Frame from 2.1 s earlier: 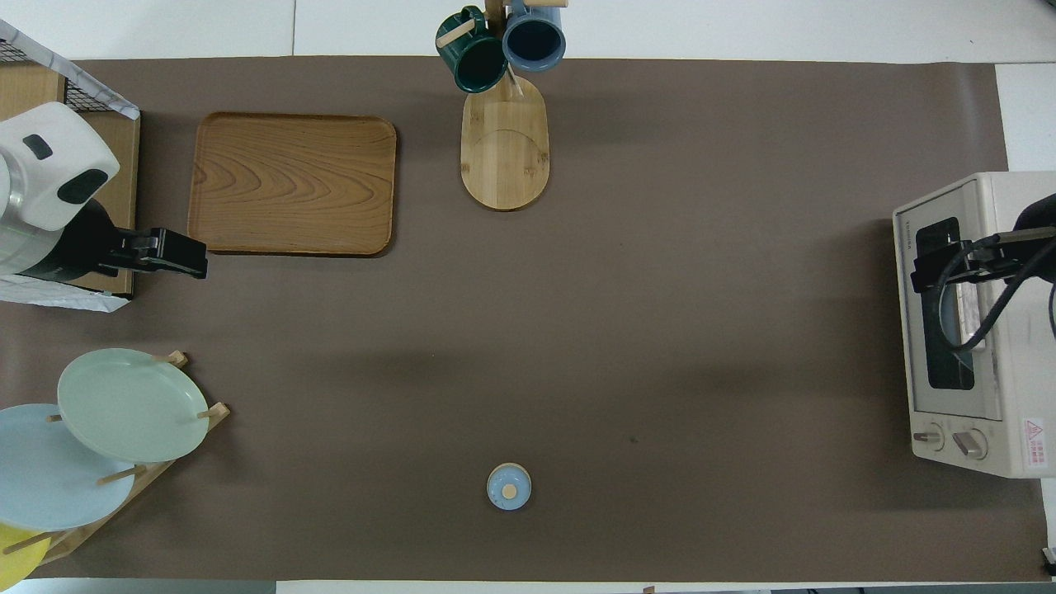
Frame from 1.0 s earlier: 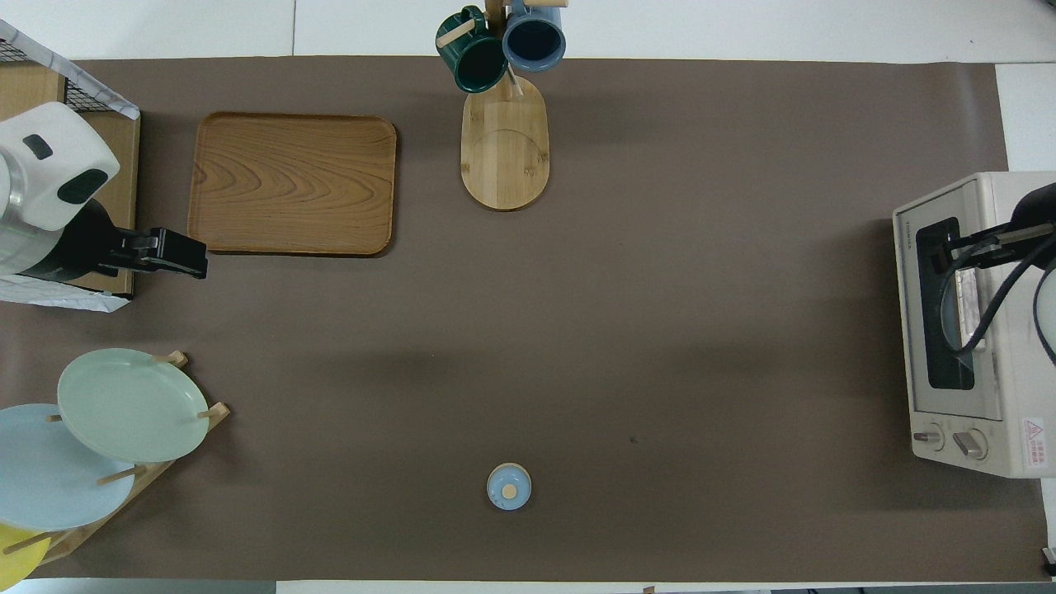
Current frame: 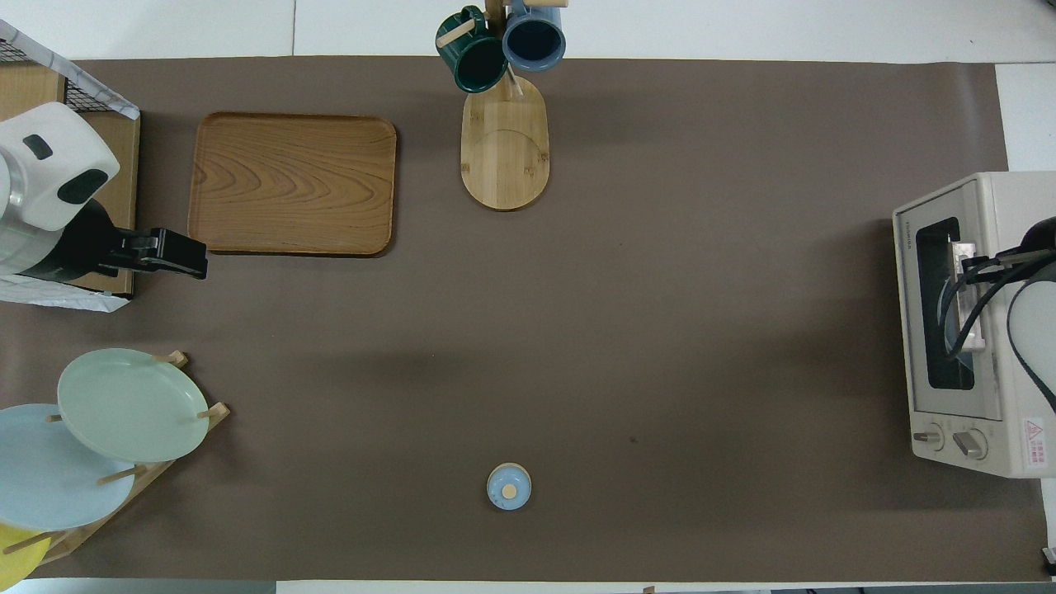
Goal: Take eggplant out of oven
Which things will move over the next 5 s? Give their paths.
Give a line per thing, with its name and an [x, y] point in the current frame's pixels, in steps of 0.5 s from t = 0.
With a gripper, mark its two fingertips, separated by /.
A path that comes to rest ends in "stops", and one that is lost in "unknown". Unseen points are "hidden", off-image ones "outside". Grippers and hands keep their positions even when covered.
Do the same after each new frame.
toaster oven door: [947, 300] [947, 300] [941, 300] [925, 302] [881, 306] [864, 309] [855, 311] stops
robot's right gripper: [978, 274]/[977, 275] [975, 278]/[975, 278] [963, 276]/[963, 276] [913, 274]/[912, 275] [841, 278]/[841, 278] [811, 282]/[811, 282] [788, 287]/[788, 287] [769, 289]/[768, 289] [764, 285]/[752, 286] [871, 299]/[838, 301] [884, 308]/[854, 309]

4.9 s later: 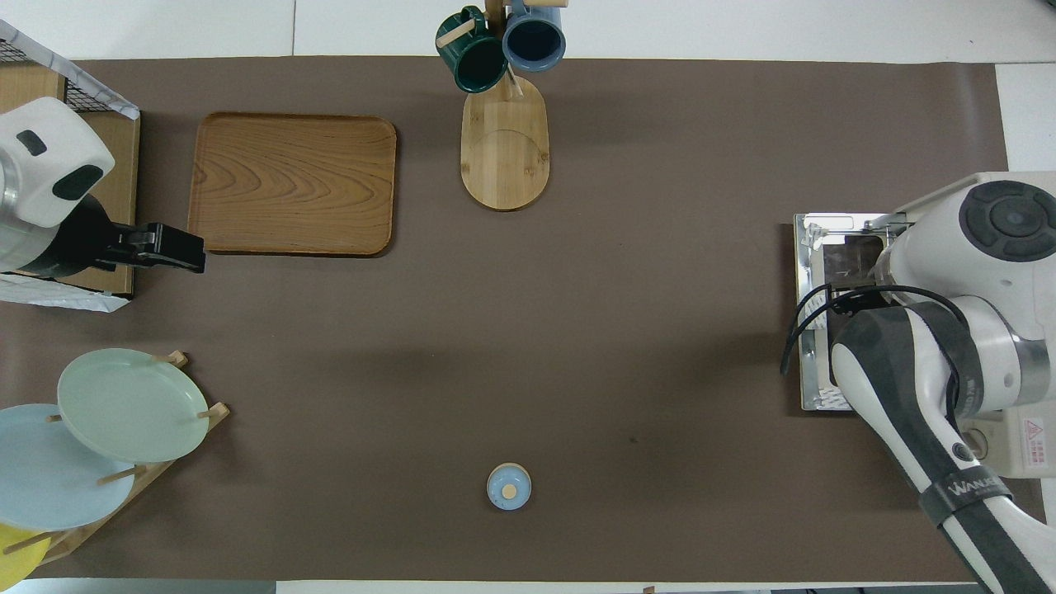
light blue plate: hidden hidden hidden hidden hidden [599, 330] [560, 336] [523, 340] stops
purple eggplant: hidden hidden hidden hidden hidden [622, 313] [585, 323] [549, 332] hidden [541, 333] [541, 333]
robot's left gripper: [195, 260]/[111, 259] [202, 260]/[119, 260] [211, 261]/[129, 260] [218, 261]/[138, 261] [218, 258]/[138, 258] [206, 246]/[125, 248] [202, 241]/[120, 243] [202, 238]/[121, 240] [203, 238]/[121, 240] [266, 225]/[188, 231] [428, 216]/[363, 231]
robot's right gripper: [883, 310]/[853, 311] [882, 313]/[856, 314] [873, 319]/[871, 319] [821, 319]/[819, 319] [663, 322]/[662, 322] [529, 332]/[528, 332] [484, 345]/[483, 345] [472, 342]/[452, 342] [554, 309]/[523, 309] [695, 291]/[691, 291] [753, 300]/[752, 300]

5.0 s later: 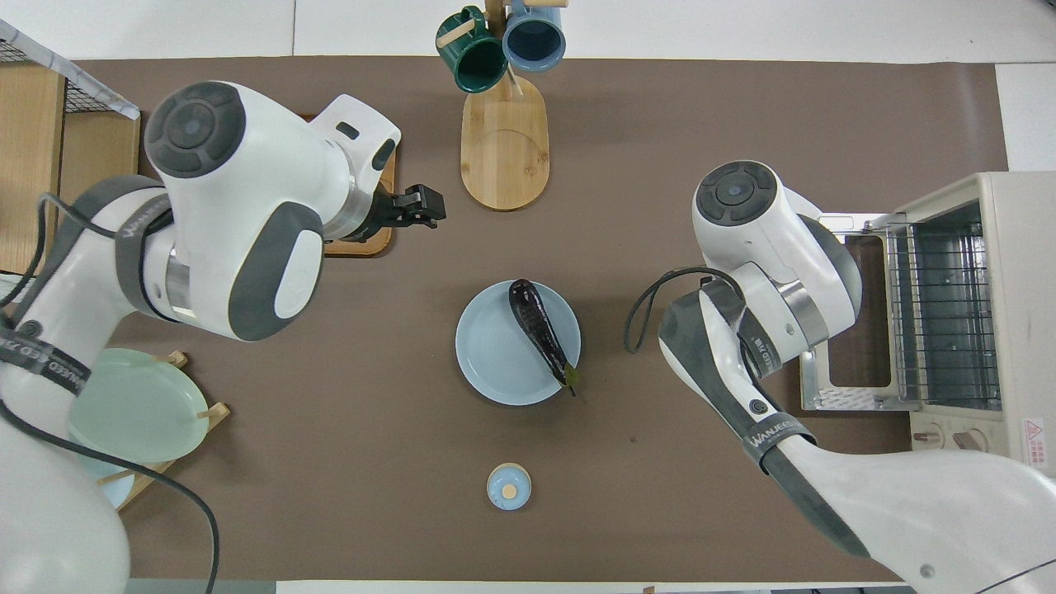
toaster oven door: [853, 312] [853, 312] [853, 312] [853, 312] [855, 310] hidden [917, 302] [941, 301] stops
purple eggplant: [541, 333] [541, 333] [541, 333] [541, 333] [541, 333] [539, 335] [532, 341] [509, 322] [405, 258] [351, 228] [317, 199]
robot's left gripper: [432, 217]/[368, 231] [526, 258]/[468, 272] [536, 285]/[480, 298] [541, 292]/[485, 304] [545, 301]/[496, 311] [539, 304]/[500, 312] [534, 305]/[506, 311] [521, 291]/[492, 298] [418, 218]/[387, 224] [349, 178]/[320, 182] [321, 164]/[293, 165]
robot's right gripper: [754, 300]/[754, 300] [773, 306]/[773, 306] [783, 311]/[782, 311] [791, 310]/[790, 310] [795, 308]/[795, 308] [844, 301]/[844, 301] [919, 297]/[918, 297] [967, 298]/[966, 298] [973, 310]/[964, 312] [955, 286]/[897, 296] [954, 276]/[871, 288]

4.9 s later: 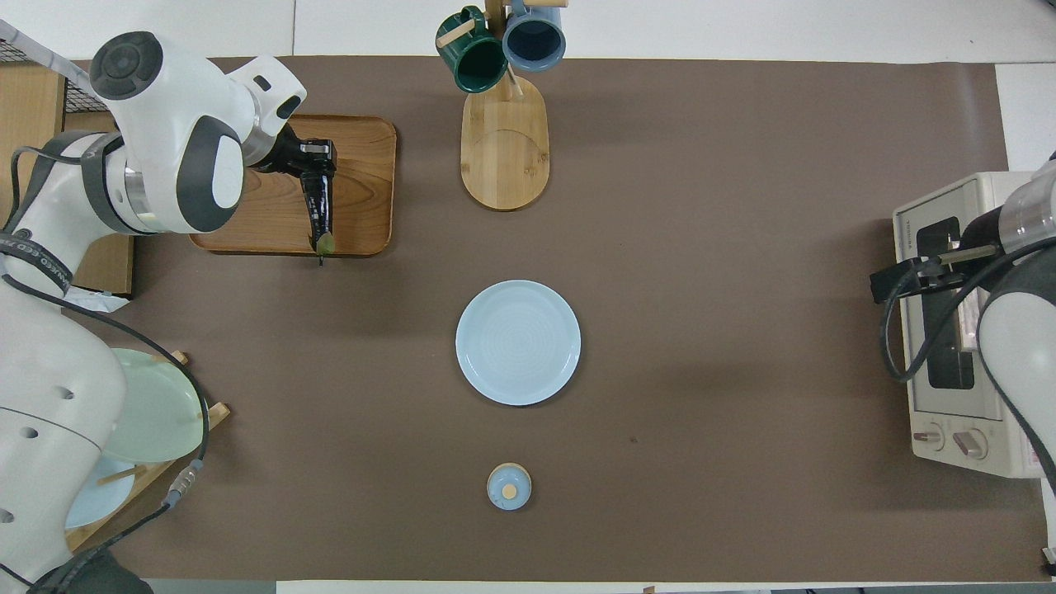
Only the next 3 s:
purple eggplant: [317, 200] [317, 196] [333, 194] stops
robot's left gripper: [322, 165]/[294, 166] [325, 167]/[297, 166] [323, 155]/[266, 154] [266, 153]/[199, 160] [202, 204]/[122, 212] [188, 296]/[103, 303] [178, 283]/[91, 289]
robot's right gripper: [956, 278]/[873, 292] [962, 271]/[879, 281] [969, 282]/[884, 292] [975, 282]/[890, 292] [997, 282]/[911, 288] stops

